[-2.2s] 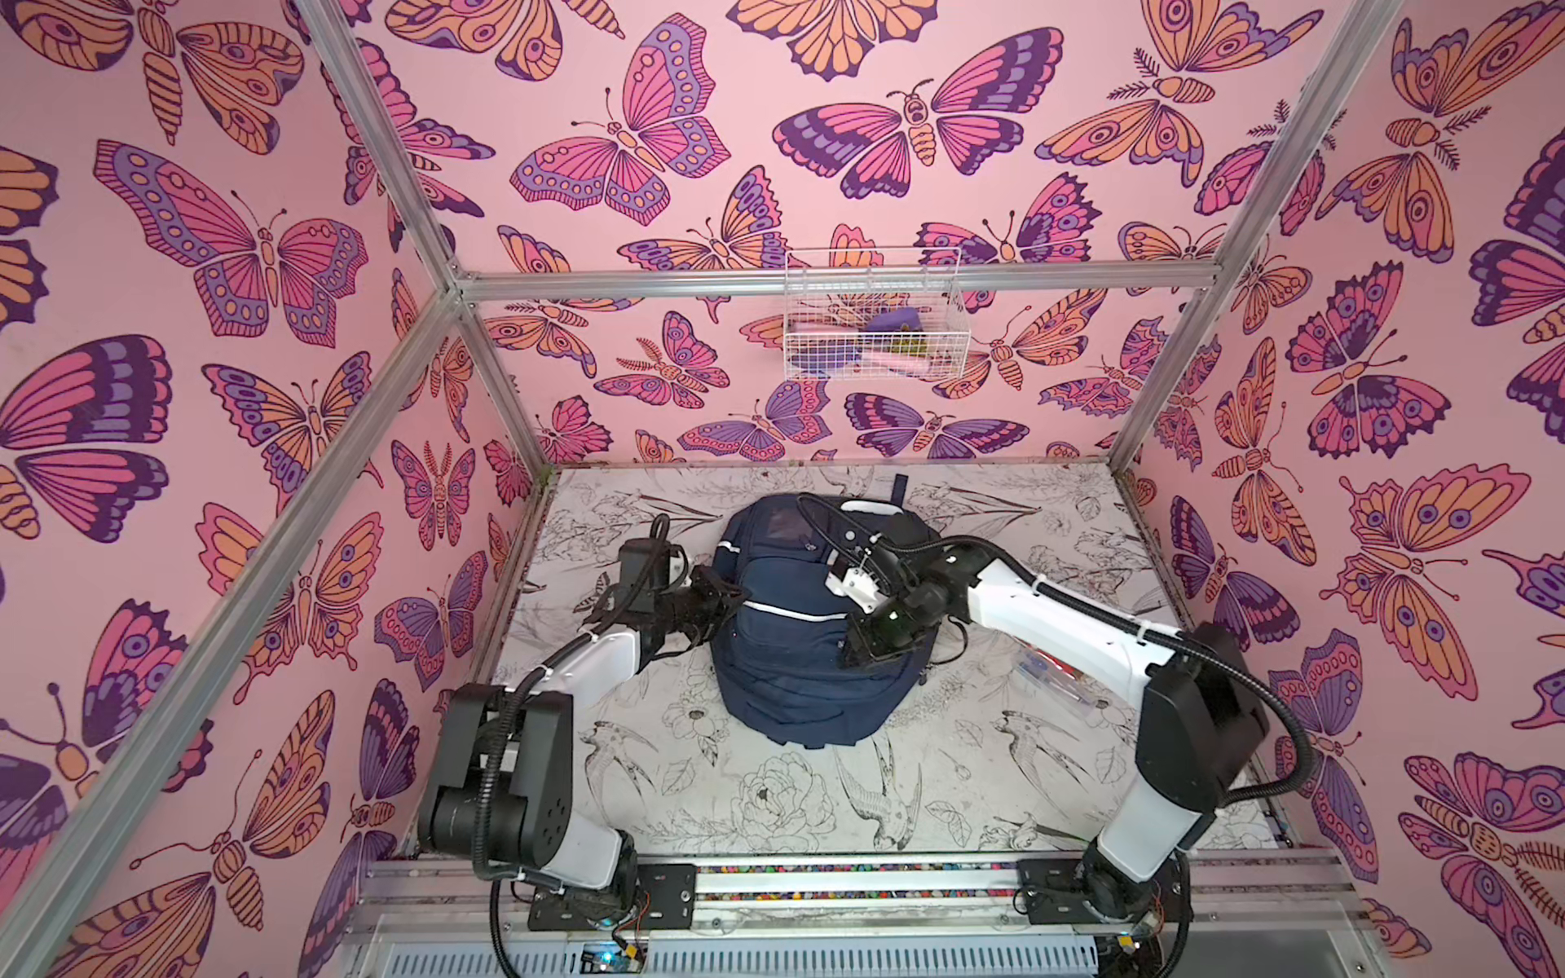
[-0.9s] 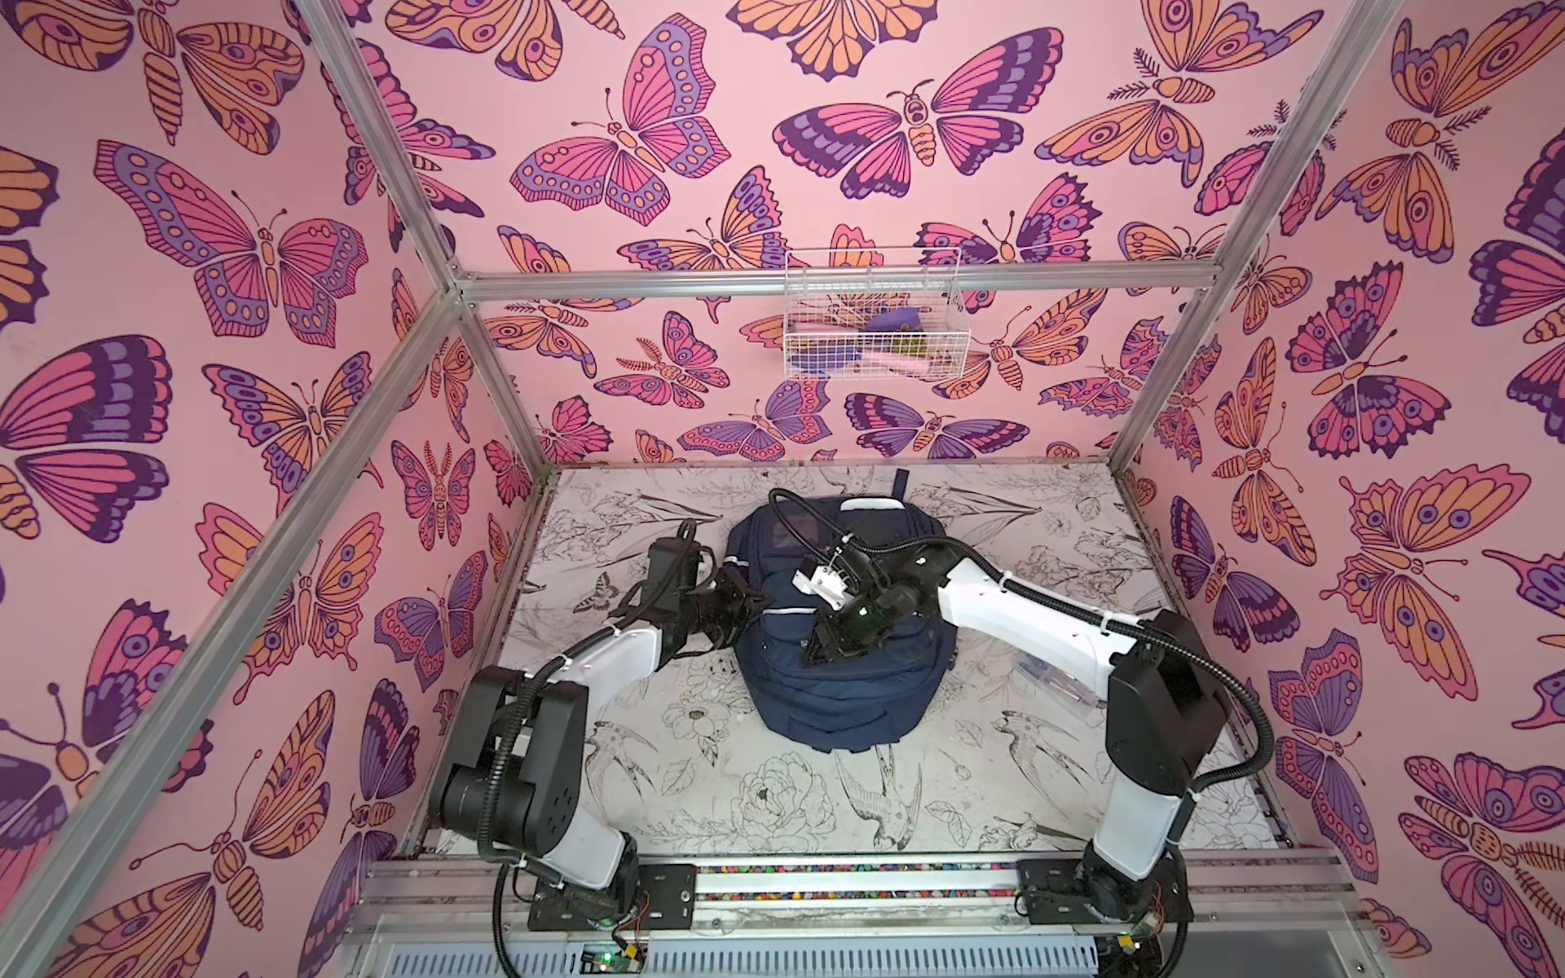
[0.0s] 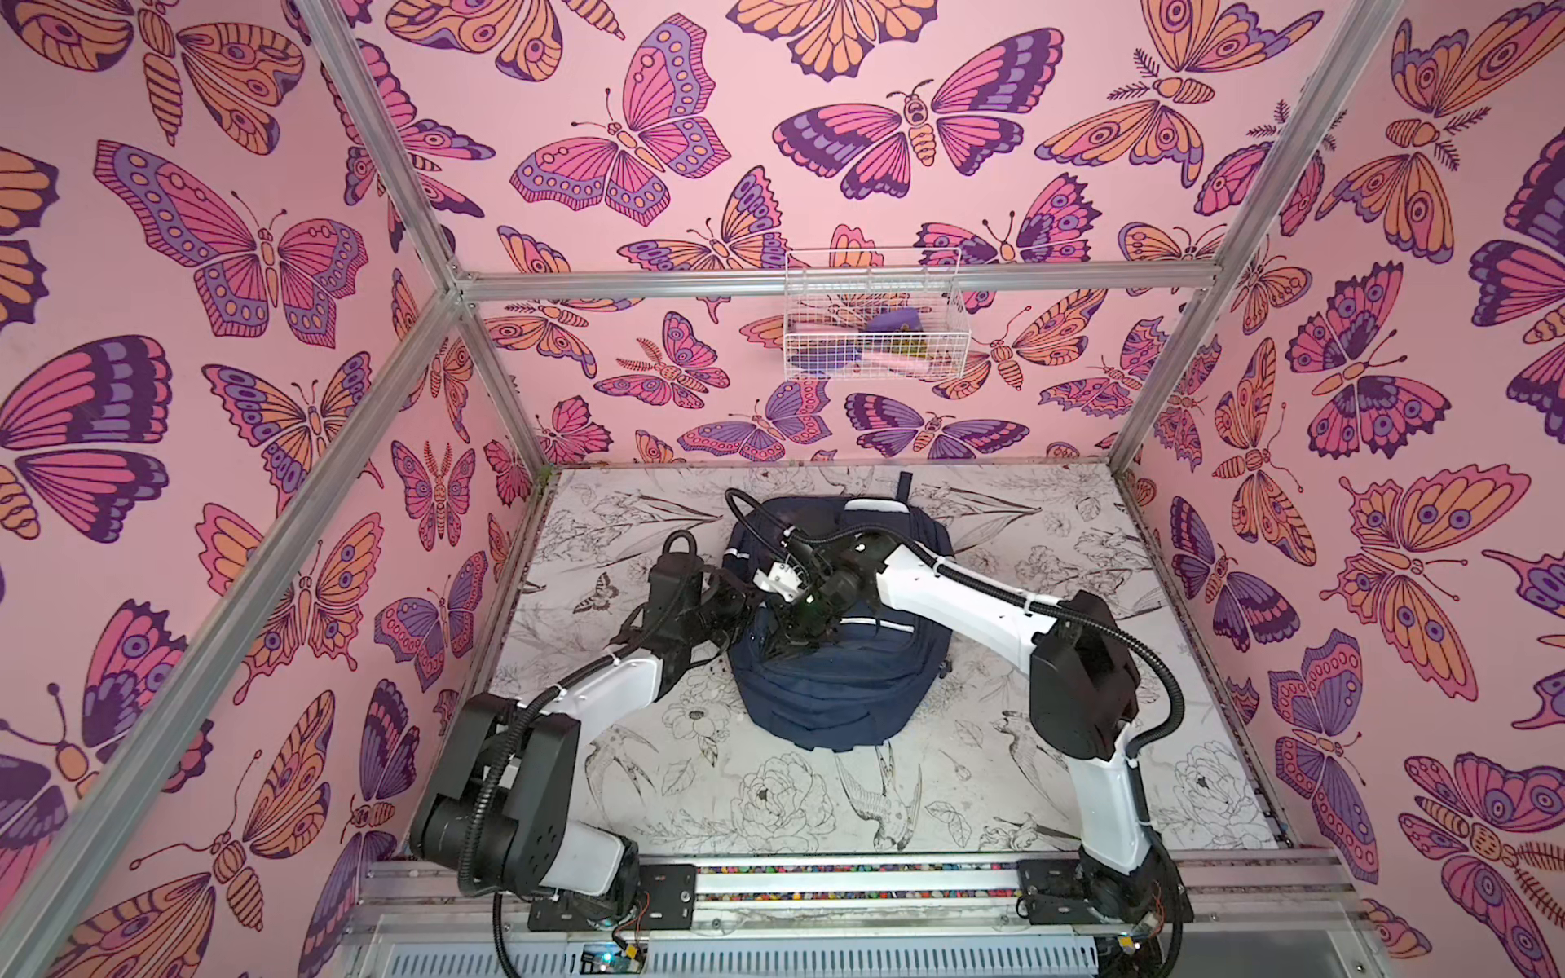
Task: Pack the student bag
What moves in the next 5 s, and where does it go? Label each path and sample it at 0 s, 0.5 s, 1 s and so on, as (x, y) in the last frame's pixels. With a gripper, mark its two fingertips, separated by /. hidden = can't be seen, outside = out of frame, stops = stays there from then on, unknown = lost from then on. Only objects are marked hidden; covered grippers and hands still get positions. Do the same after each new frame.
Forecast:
clear plastic pencil case: hidden (1059, 680) (1059, 680) (1059, 680) (1059, 680) (1050, 680) (1041, 680) (1025, 665) (918, 619) (866, 625) (862, 628)
robot's left gripper: (766, 593)/(766, 591) (785, 613)/(786, 612) (798, 595)/(822, 594) (809, 616)/(832, 624) (810, 613)/(833, 617) (811, 599)/(830, 598) (815, 594)/(832, 590) (826, 581)/(847, 574) (856, 561)/(871, 549) (863, 587)/(873, 578) (856, 593)/(860, 589)
robot's right gripper: (760, 658)/(762, 658) (800, 632)/(825, 633) (937, 601)/(969, 617) (1029, 615)/(1075, 647) (1031, 647)/(1081, 686) (1010, 686)/(1058, 715) (1027, 702)/(1056, 715) (1012, 664)/(1038, 672) (901, 632)/(924, 624) (857, 643)/(879, 628) (855, 643)/(876, 628)

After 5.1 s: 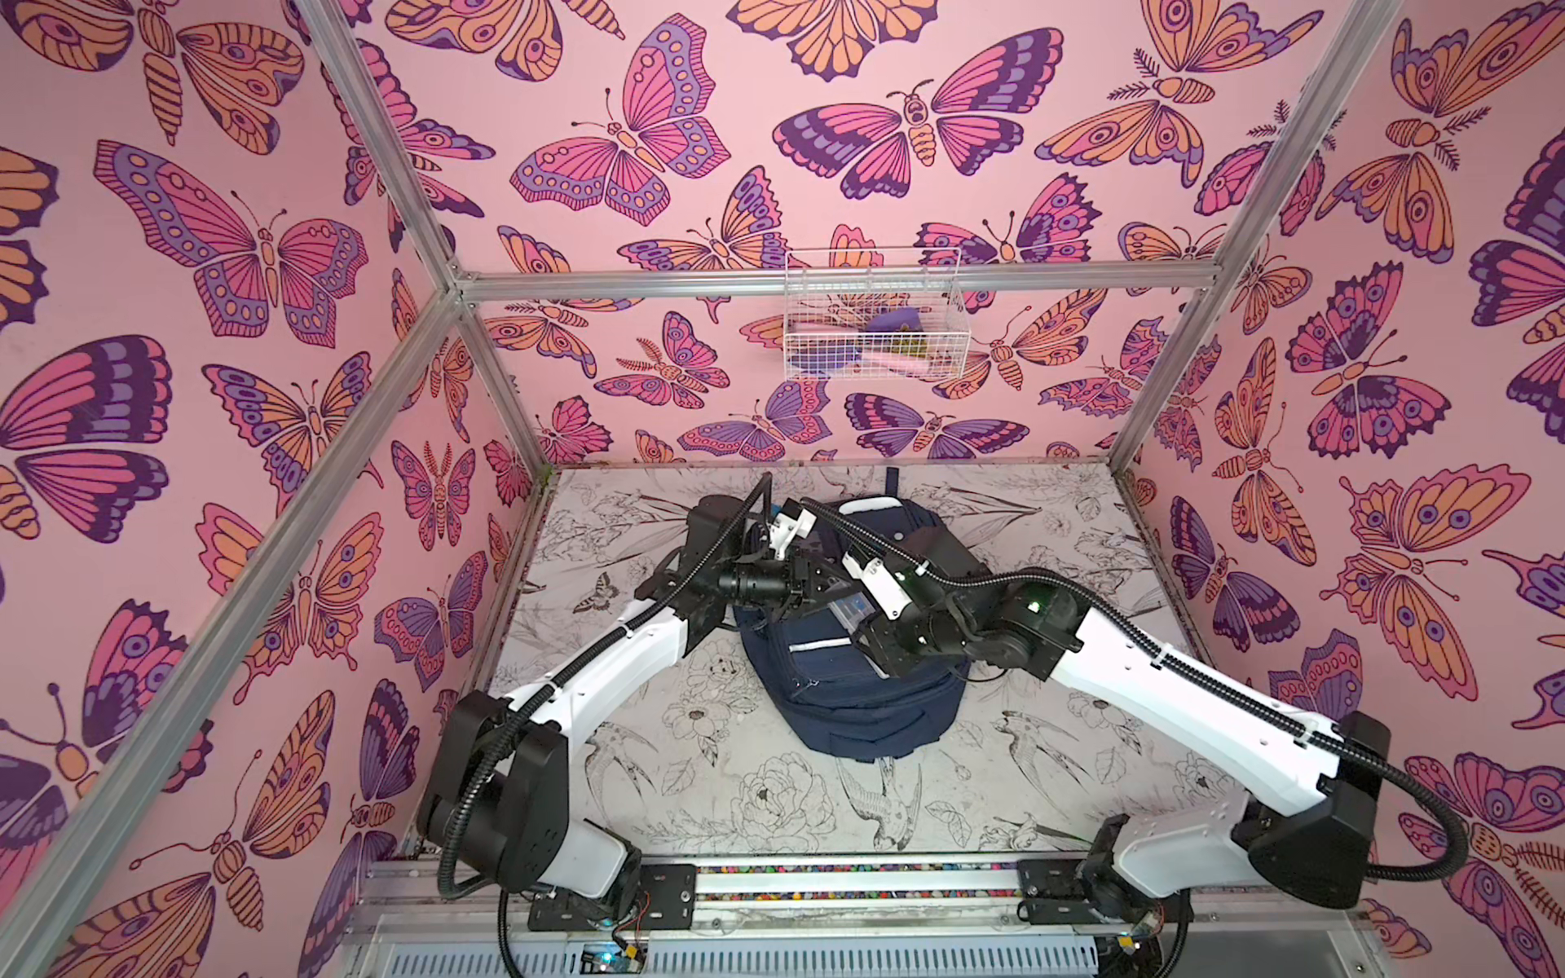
clear plastic pencil case: (861, 628) (846, 579) (834, 557) (826, 548) (875, 549) (973, 583) (999, 624) (993, 644) (946, 645) (877, 635) (857, 637)
robot's left gripper: (856, 591)/(860, 587) (820, 559)/(822, 553) (801, 540)/(800, 534) (796, 534)/(794, 528) (794, 556)/(797, 522) (866, 610)/(918, 636) (854, 651)/(885, 689) (862, 651)/(863, 652) (838, 619)/(839, 619) stops
robot's right gripper: (855, 642)/(877, 626) (891, 577)/(937, 574) (868, 553)/(882, 573) (851, 545)/(853, 552) (886, 537)/(888, 543) (1015, 573)/(1021, 580) (1022, 621)/(1028, 628) (1023, 633)/(1029, 640) (966, 638)/(971, 644) (858, 611)/(883, 629) (912, 618)/(925, 624)

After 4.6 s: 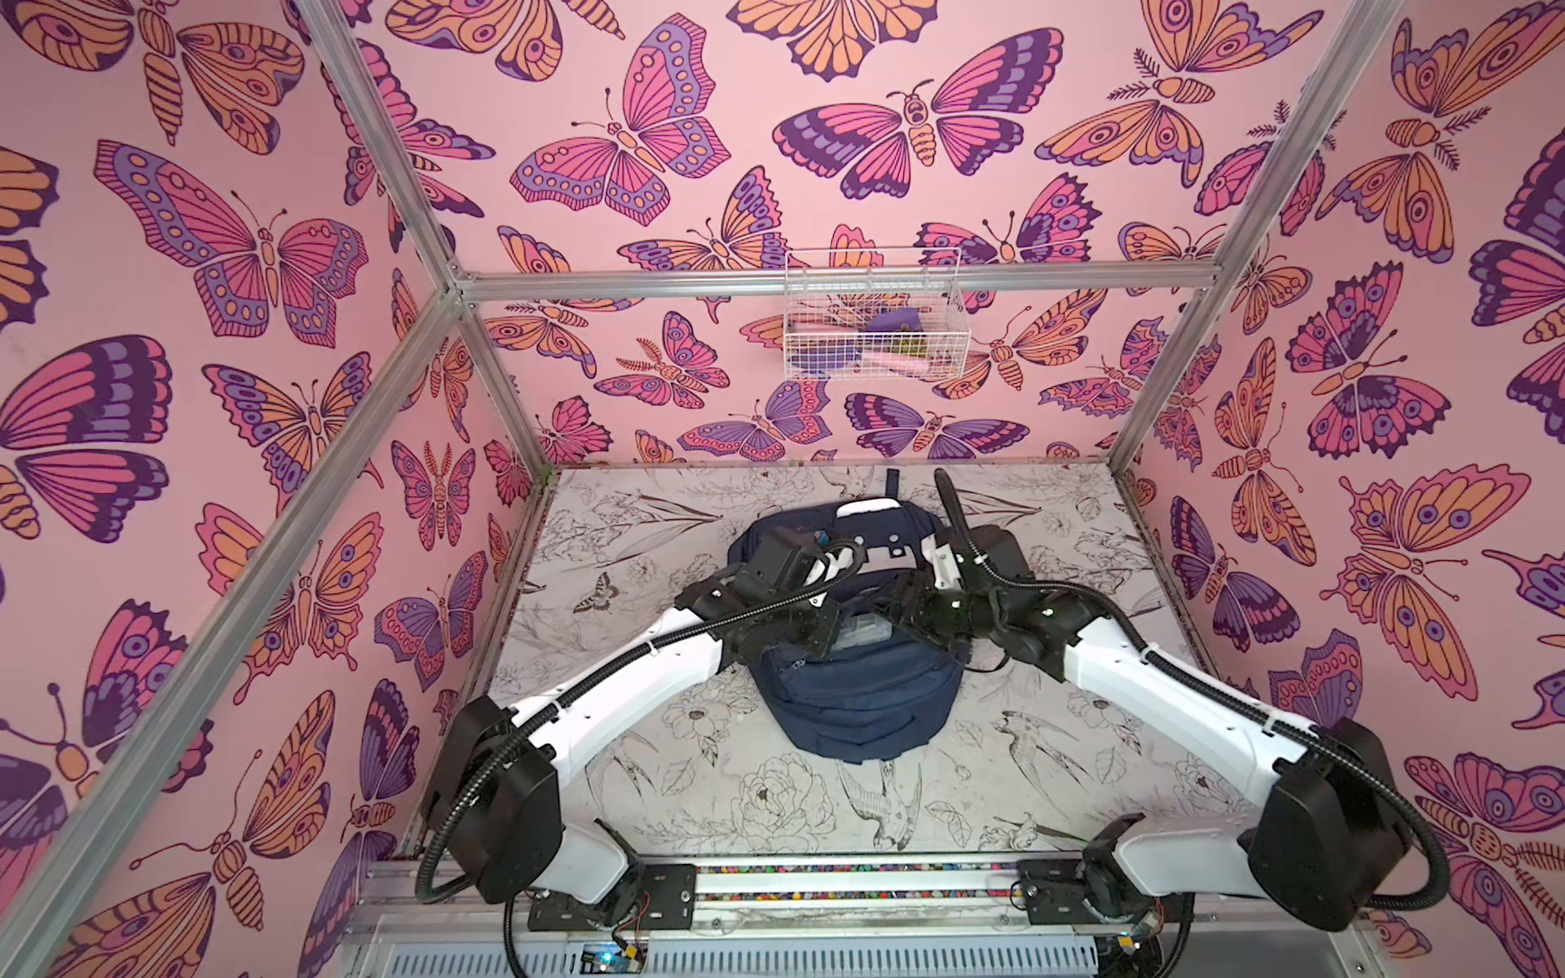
robot's right gripper: (862, 603)/(891, 622) (906, 628)/(914, 631) (880, 635)/(884, 637) (997, 582)/(1033, 603) (1091, 668)/(1115, 702) (1082, 653)/(1093, 682) (1075, 661)/(1086, 688) (1068, 649)/(1078, 676) (1069, 652)/(1074, 665) (1083, 638)/(1083, 638) (1067, 636)/(1082, 660)

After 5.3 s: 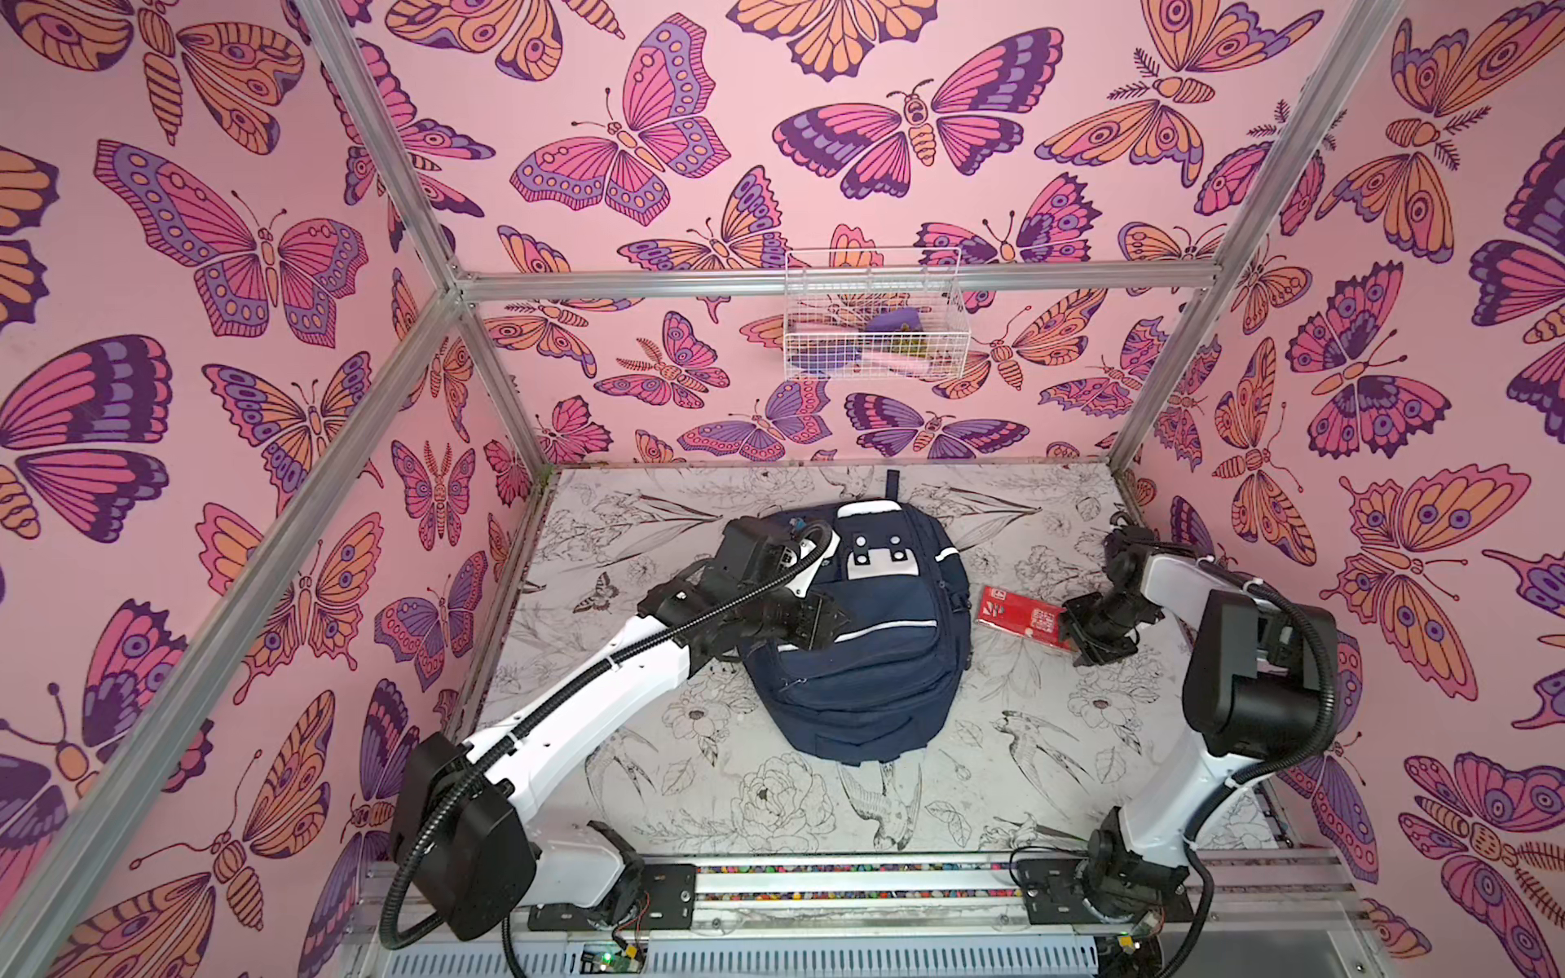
flat red packet: (1032, 619) (1028, 621) (1025, 621) (1023, 621) (1021, 625) (1030, 612) (995, 576) (922, 546) (901, 550) (871, 598) (854, 619)
robot's left gripper: (830, 610)/(854, 619) (831, 611)/(852, 618) (832, 606)/(851, 612) (833, 601)/(853, 606) (830, 599)/(849, 603) (836, 598)/(858, 603) (865, 584)/(885, 583) (880, 550)/(895, 556) (879, 555)/(894, 560) (878, 560)/(894, 565) (811, 594)/(828, 585)
robot's right gripper: (1062, 641)/(1076, 664) (1065, 645)/(1073, 658) (1072, 638)/(1072, 638) (1055, 622)/(1074, 644) (1054, 624)/(1063, 633) (1063, 620)/(1064, 620) (1052, 541)/(1053, 541) (961, 502)/(961, 502) (940, 508)/(940, 509) (938, 511)/(939, 514) (912, 585)/(940, 601)

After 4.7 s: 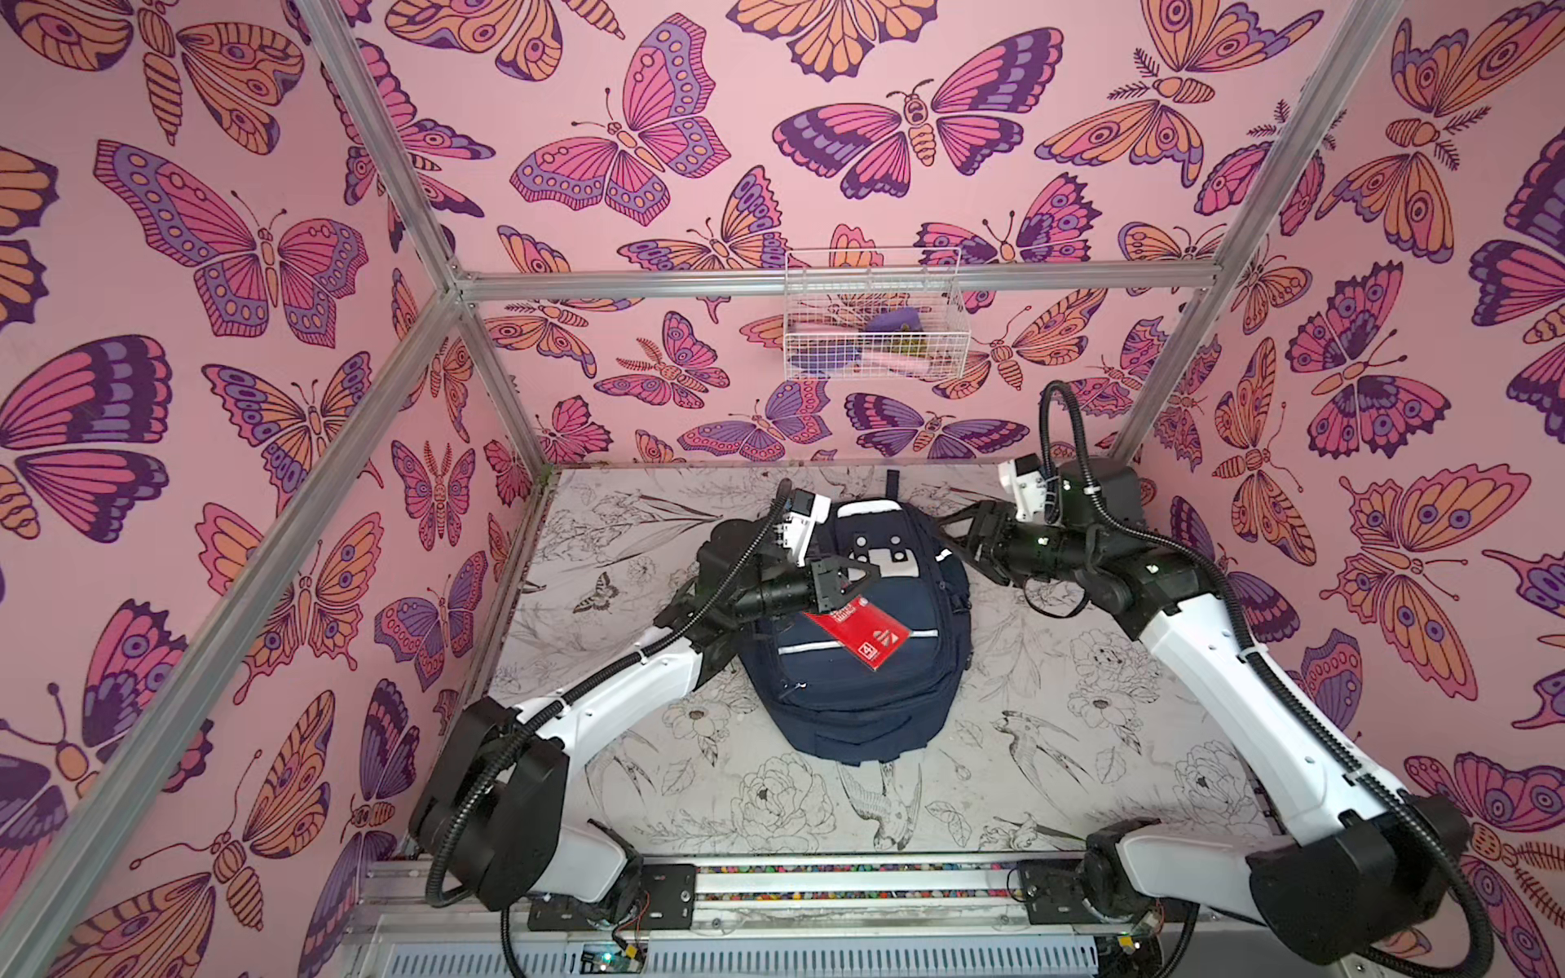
navy blue backpack: (853, 628) (853, 628) (849, 624) (838, 613) (832, 608) stops
flat red packet: (856, 621) (853, 619) (848, 614) (836, 604) (832, 600) (826, 595) (819, 591) (826, 583) (840, 569) (835, 557) (830, 550)
robot's left gripper: (879, 570)/(880, 570) (794, 607)/(813, 597) (786, 613)/(806, 603) (786, 613)/(806, 604) (787, 614)/(806, 605) (786, 613)/(806, 604) (784, 615)/(803, 607) (770, 607)/(792, 596) (775, 572)/(797, 553) (767, 563)/(775, 543) (780, 554)/(779, 549)
robot's right gripper: (932, 524)/(947, 540) (896, 609)/(920, 623) (892, 636)/(912, 652) (882, 621)/(894, 636) (879, 609)/(889, 624) (869, 600)/(875, 609) (861, 590)/(869, 600) (866, 584)/(866, 584) (890, 552)/(891, 552) (889, 529)/(889, 529) (889, 530)/(889, 530)

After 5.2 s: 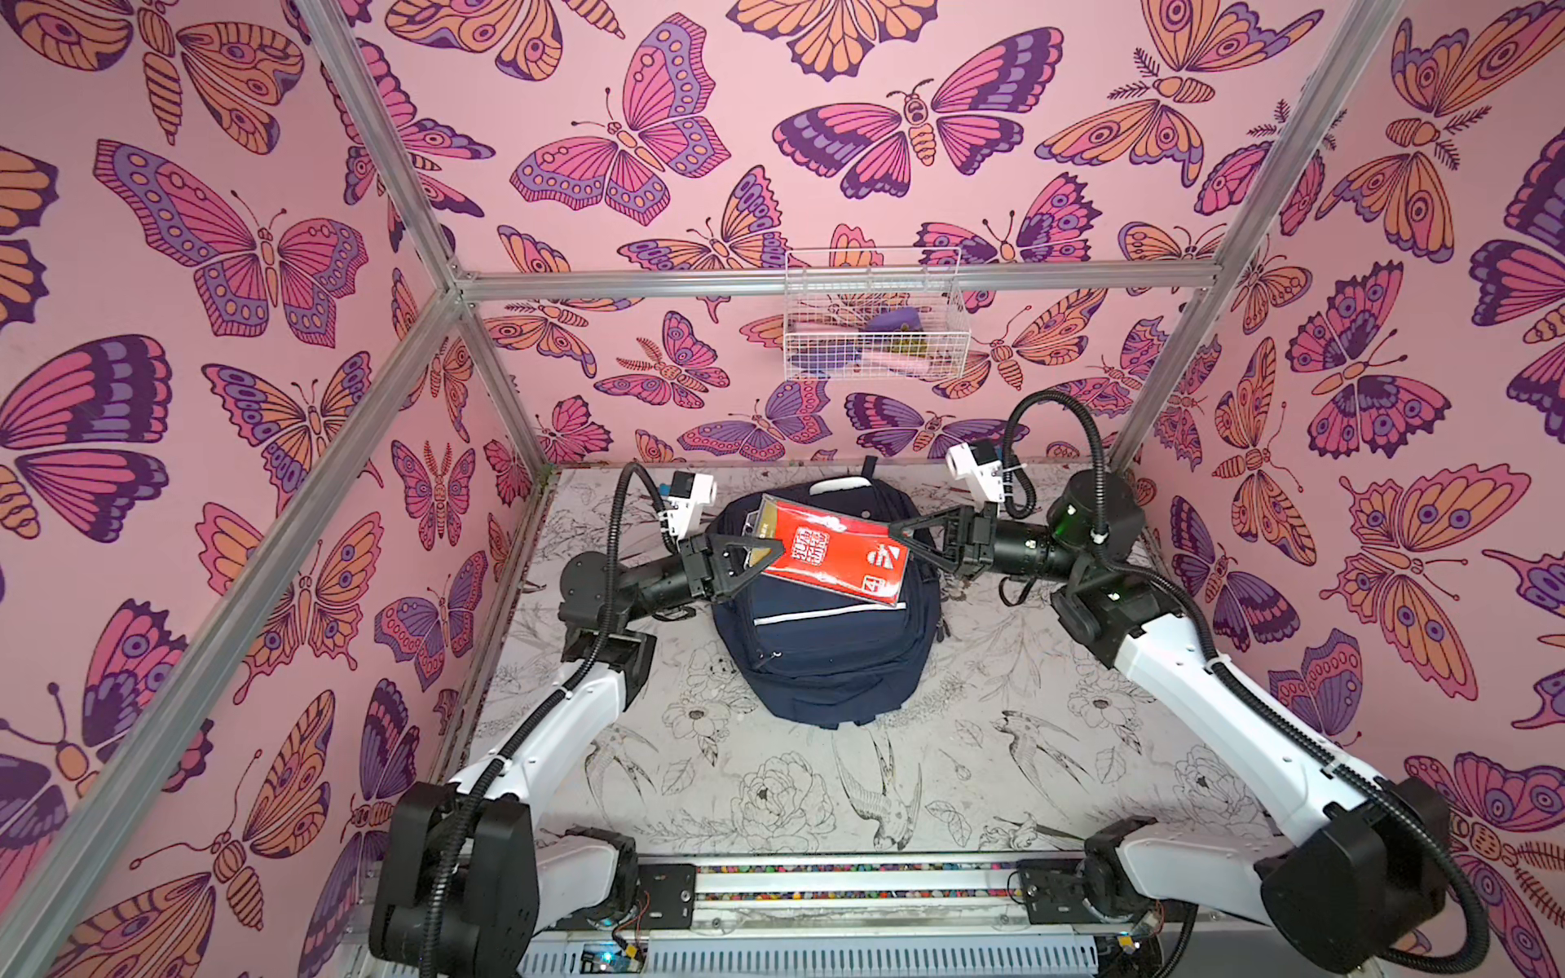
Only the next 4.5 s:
flat red packet: (829, 550) (824, 548) (817, 526) (881, 551) (946, 576) (1010, 601) (955, 632) (895, 617) hidden (861, 616)
robot's left gripper: (784, 550)/(784, 550) (780, 554)/(780, 554) (772, 539)/(772, 538) (775, 535)/(796, 532) (823, 633)/(856, 666) (825, 618)/(843, 642) (838, 601)/(839, 602) (844, 605)/(845, 606) (845, 617)/(846, 618) (846, 627)/(847, 628)
robot's right gripper: (889, 533)/(889, 533) (885, 529)/(884, 543) (863, 550)/(864, 550) (946, 529)/(947, 530) (1032, 595)/(1034, 597) (1040, 618)/(1042, 620) (998, 642)/(1000, 644) (927, 624)/(928, 626) (879, 607)/(880, 609) (877, 594)/(895, 612)

